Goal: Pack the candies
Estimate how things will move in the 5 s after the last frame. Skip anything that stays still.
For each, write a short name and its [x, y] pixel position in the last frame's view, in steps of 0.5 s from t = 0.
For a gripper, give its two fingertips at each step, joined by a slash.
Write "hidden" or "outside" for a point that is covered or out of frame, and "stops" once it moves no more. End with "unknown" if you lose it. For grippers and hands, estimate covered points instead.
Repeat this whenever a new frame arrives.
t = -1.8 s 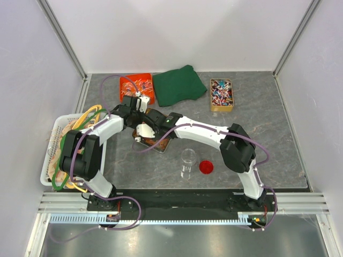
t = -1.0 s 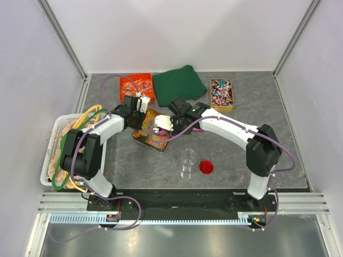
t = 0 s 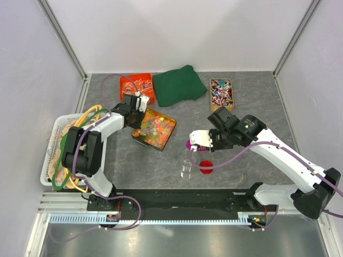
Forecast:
robot's right gripper: [220, 145]/[219, 140] [224, 147]/[223, 143] [224, 146]/[223, 142] [223, 143]/[221, 139] [224, 141]/[222, 137] [223, 142]/[221, 138] [221, 142]/[219, 138] [220, 139]/[218, 135] [220, 139]/[217, 135] [219, 138]/[216, 134] [217, 136]/[214, 132]

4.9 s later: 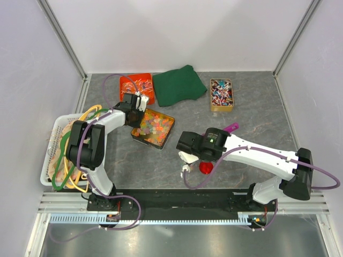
purple plastic scoop: [211, 140] [208, 132] [202, 124] [190, 116] [183, 122] [181, 121] stops
robot's left gripper: [139, 126]/[139, 126] [138, 124]/[142, 125] [141, 116]/[153, 122] [161, 107]/[166, 114] [164, 110]/[168, 116] [166, 115]/[168, 118] [168, 117]/[169, 119] [169, 118]/[169, 118] [169, 119]/[170, 120] stops
robot's right gripper: [218, 137]/[215, 133] [213, 131]/[211, 127] [208, 130]/[209, 125] [198, 120]/[200, 115] [189, 126]/[191, 122] [188, 125]/[189, 120] [184, 124]/[185, 120] [181, 130]/[186, 114] [184, 128]/[188, 115] [182, 128]/[185, 118] [183, 125]/[184, 121]

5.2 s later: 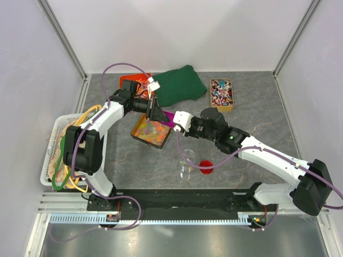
purple plastic scoop: [180, 123] [180, 123] [181, 120] [183, 117] [185, 115] [185, 115] [185, 116] [186, 116] [183, 113] [181, 114] [175, 117]
robot's left gripper: [170, 121]/[170, 121] [170, 121]/[170, 121] [169, 119]/[170, 123] [150, 110]/[157, 114] [137, 115]/[147, 119] [134, 122]/[140, 125] [138, 122]/[143, 125] [144, 122]/[144, 122] [145, 121]/[145, 121] [143, 116]/[143, 116] [144, 116]/[144, 116]
robot's right gripper: [182, 125]/[184, 121] [182, 126]/[184, 121] [184, 122]/[185, 118] [187, 118]/[189, 114] [190, 117]/[192, 114] [190, 117]/[192, 114] [189, 118]/[191, 114] [189, 118]/[191, 114] [186, 117]/[187, 113] [184, 117]/[184, 113] [180, 121]/[179, 117]

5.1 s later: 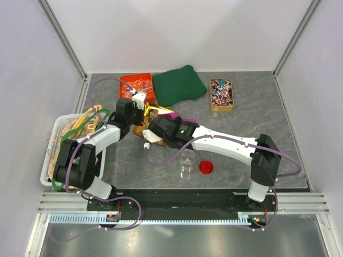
gold tin of colorful candies: [154, 125] [154, 130] [154, 133] [153, 136] [154, 138] [153, 138] [152, 138] [151, 138] [150, 138] stops
purple plastic scoop: [174, 118] [169, 121] [169, 123] [168, 129] hidden hidden hidden hidden hidden [153, 140] [158, 136]
robot's left gripper: [144, 116]/[144, 116] [145, 123]/[145, 123] [145, 124]/[145, 124] [145, 127]/[145, 127] [144, 128]/[144, 128] [143, 128]/[143, 128] [142, 128]/[142, 128] [141, 128]/[141, 128] [139, 129]/[139, 129] [138, 129]/[138, 129] [138, 125]/[138, 125]
robot's right gripper: [179, 121]/[178, 117] [178, 122]/[176, 118] [178, 124]/[176, 120] [178, 127]/[176, 124] [179, 129]/[177, 126] [174, 133]/[172, 129] [171, 135]/[169, 131] [166, 137]/[165, 133] [159, 142]/[158, 139] [158, 143]/[157, 140] [166, 137]/[166, 134]

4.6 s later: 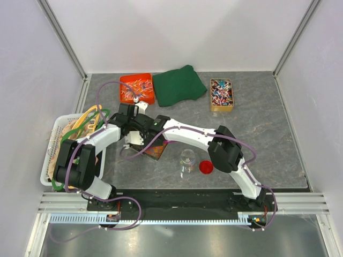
purple plastic scoop: [153, 140] [158, 136] [164, 132] [179, 124] [196, 129] [210, 137] [214, 147] [213, 148] [211, 147] [209, 146] [209, 145]
robot's right gripper: [158, 143]/[157, 140] [167, 137]/[167, 133] [168, 136]/[169, 132] [182, 128]/[182, 124] [203, 127]/[203, 123] [216, 138]/[216, 134] [221, 148]/[220, 144] [220, 149]/[219, 145] [220, 148]/[218, 144] [217, 146]/[216, 141] [216, 144]/[215, 140]

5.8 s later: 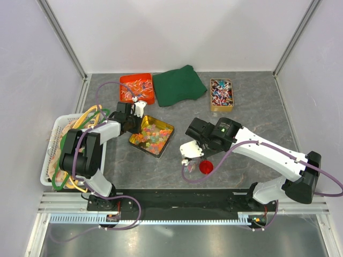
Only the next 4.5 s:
purple plastic scoop: hidden hidden hidden hidden [215, 148] [214, 147] [211, 148] [207, 147] [203, 146] [200, 145]
robot's right gripper: [218, 146]/[216, 142] [218, 145]/[216, 141] [218, 144]/[217, 140] [219, 142]/[217, 138] [220, 145]/[218, 141] [219, 145]/[217, 141] [217, 147]/[214, 143] [212, 146]/[209, 142] [209, 145]/[206, 141] [203, 143]/[200, 139]

